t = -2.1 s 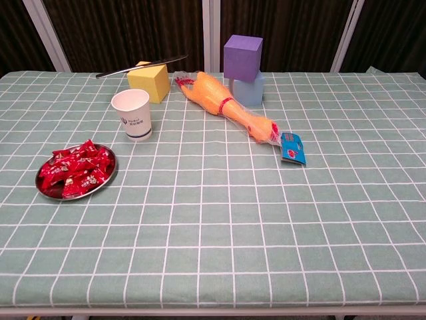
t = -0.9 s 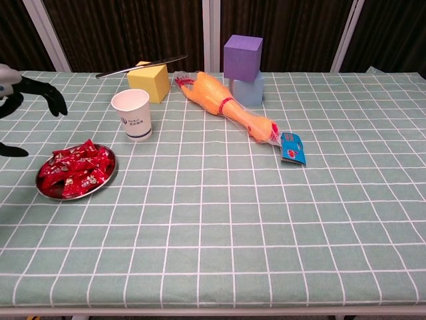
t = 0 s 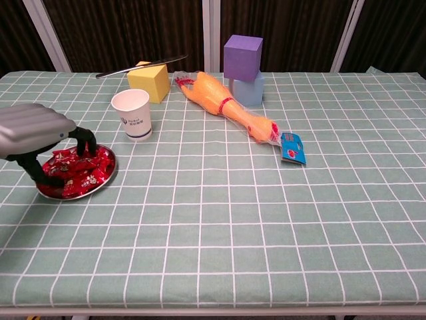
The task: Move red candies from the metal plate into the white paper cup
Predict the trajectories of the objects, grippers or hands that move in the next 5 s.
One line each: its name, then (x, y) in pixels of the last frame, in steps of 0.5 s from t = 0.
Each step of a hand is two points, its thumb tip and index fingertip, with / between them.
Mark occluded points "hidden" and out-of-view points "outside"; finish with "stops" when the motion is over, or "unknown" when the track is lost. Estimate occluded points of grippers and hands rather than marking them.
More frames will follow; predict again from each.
red wrapped candy: (72, 167) (69, 167) (67, 158) (99, 94) (126, 82) hidden hidden hidden hidden hidden hidden
red wrapped candy: (93, 179) (93, 179) (93, 179) (93, 179) (93, 179) (93, 179) (93, 179) (95, 178) (97, 177) (96, 171) (102, 141)
red wrapped candy: (88, 163) (90, 164) (92, 164) (89, 162) (89, 162) (89, 162) (89, 162) (88, 162) (85, 162) (77, 165) (73, 169)
red wrapped candy: (52, 181) (51, 184) (50, 184) (50, 184) (50, 184) (50, 184) (50, 184) (49, 184) (48, 184) (42, 183) (41, 184)
red wrapped candy: (73, 186) (75, 185) (75, 183) (74, 183) (74, 183) (74, 183) (74, 183) (72, 184) (68, 185) (61, 188) (60, 187)
left robot hand: (64, 183)/(80, 155) (72, 173)/(73, 161) (79, 162)/(72, 152) (111, 99)/(103, 90) (137, 87)/(135, 78) (131, 89)/(138, 78) (92, 128)/(108, 99) (92, 168)/(113, 144) (86, 185)/(109, 167) (87, 178)/(95, 160) (95, 146)/(89, 134)

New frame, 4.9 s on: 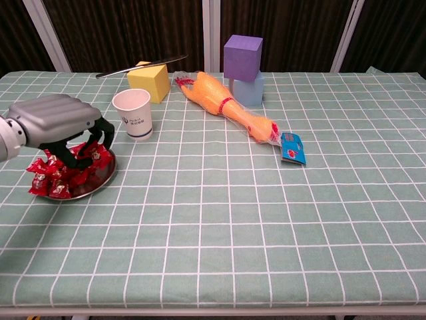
red wrapped candy: (99, 156) (114, 81) (127, 82) hidden hidden hidden hidden hidden hidden hidden hidden
red wrapped candy: (73, 169) (73, 169) (73, 169) (73, 169) (73, 169) (72, 169) (73, 169) (73, 169) (71, 171) (72, 170) (80, 140)
red wrapped candy: (41, 184) (41, 184) (41, 184) (41, 184) (41, 184) (41, 184) (48, 184) (48, 185) (45, 187) (45, 188) (49, 187)
red wrapped candy: (79, 179) (79, 179) (79, 179) (79, 179) (79, 179) (79, 179) (89, 182) (90, 183) (93, 183) (91, 180) (91, 179)
red wrapped candy: (60, 187) (60, 187) (60, 187) (60, 187) (60, 187) (60, 187) (69, 190) (69, 191) (71, 191) stops
left robot hand: (92, 161)/(87, 148) (110, 87)/(101, 79) (123, 88)/(124, 72) (120, 93)/(124, 81) (79, 133)/(91, 114) (56, 169)/(72, 146) (59, 185)/(80, 160) (60, 187)/(82, 159) (63, 189)/(81, 165) (73, 180)/(74, 162) (83, 149)/(75, 134)

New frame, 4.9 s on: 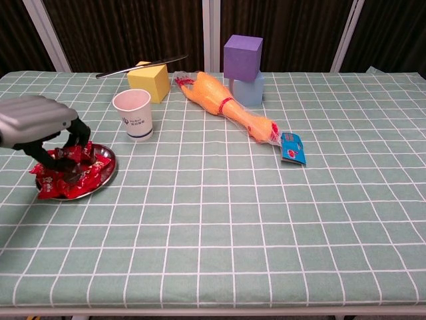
red wrapped candy: (73, 155) (106, 82) (125, 85) hidden hidden hidden hidden hidden hidden hidden hidden
red wrapped candy: (49, 187) (49, 187) (49, 187) (49, 187) (49, 187) (49, 187) (54, 188) (61, 188) (63, 185) (68, 136) (104, 97)
left robot hand: (75, 163)/(68, 148) (112, 90)/(105, 76) (129, 91)/(126, 77) (91, 104)/(101, 77) (52, 146)/(77, 111) (41, 187)/(72, 163) (46, 188)/(72, 172) (55, 188)/(69, 176) (53, 181)/(59, 173) (58, 137)/(63, 128) (96, 97)/(100, 88)

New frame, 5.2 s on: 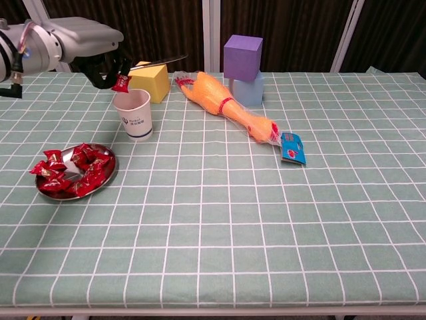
red wrapped candy: (121, 83) (126, 106) stops
red wrapped candy: (94, 177) (94, 177) (94, 177) (94, 177) (96, 178) (94, 182) (92, 167) (105, 122) (131, 85) hidden hidden
red wrapped candy: (81, 188) (81, 188) (81, 188) (81, 188) (83, 187) (81, 180) (77, 178) stops
left robot hand: (114, 81)/(118, 73) (120, 84)/(122, 83) (76, 93)/(84, 72) (66, 166)/(85, 142) (82, 185)/(102, 165) (84, 191)/(100, 174) (85, 171)/(91, 160) (99, 125)/(97, 118) (126, 90)/(125, 83) (120, 95)/(128, 83) (86, 119)/(98, 97)

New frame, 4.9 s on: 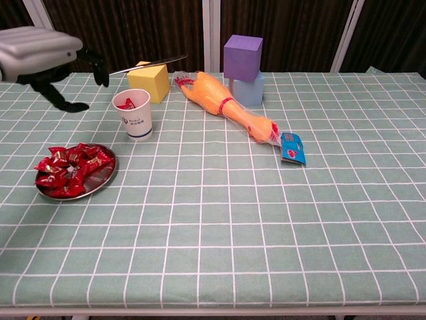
red wrapped candy: (78, 177) (78, 177) (78, 176) (75, 173) (72, 168) (85, 115) (116, 90) hidden hidden hidden hidden
red wrapped candy: (83, 153) (83, 153) (81, 153) (76, 153) (75, 153) (76, 152) (76, 152) (76, 152) (76, 152) (76, 152) (67, 162)
left robot hand: (89, 107)/(99, 85) (78, 160)/(93, 138) (72, 179)/(88, 160) (70, 182)/(83, 168) (73, 177)/(77, 167) (90, 124)/(89, 111) (119, 98)/(120, 87) (123, 87)/(127, 76) (71, 113)/(83, 91) (57, 159)/(71, 139) (57, 171)/(67, 155)

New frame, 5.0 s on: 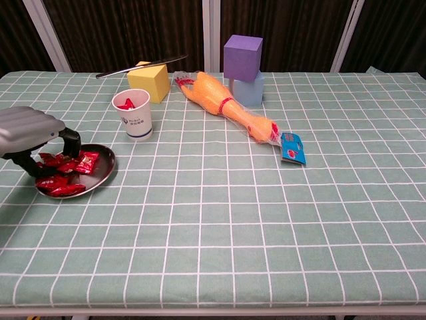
red wrapped candy: (67, 162) (59, 163) (69, 159) (100, 103) (122, 88) (123, 93) (128, 99) (132, 105) stops
left robot hand: (57, 171)/(67, 155) (56, 174)/(64, 159) (64, 165)/(68, 151) (96, 109)/(97, 96) (119, 92)/(120, 80) (121, 95)/(123, 85) (121, 91)/(126, 88) (101, 104)/(109, 98) (58, 148)/(70, 133) (56, 171)/(69, 154) (61, 176)/(69, 163)

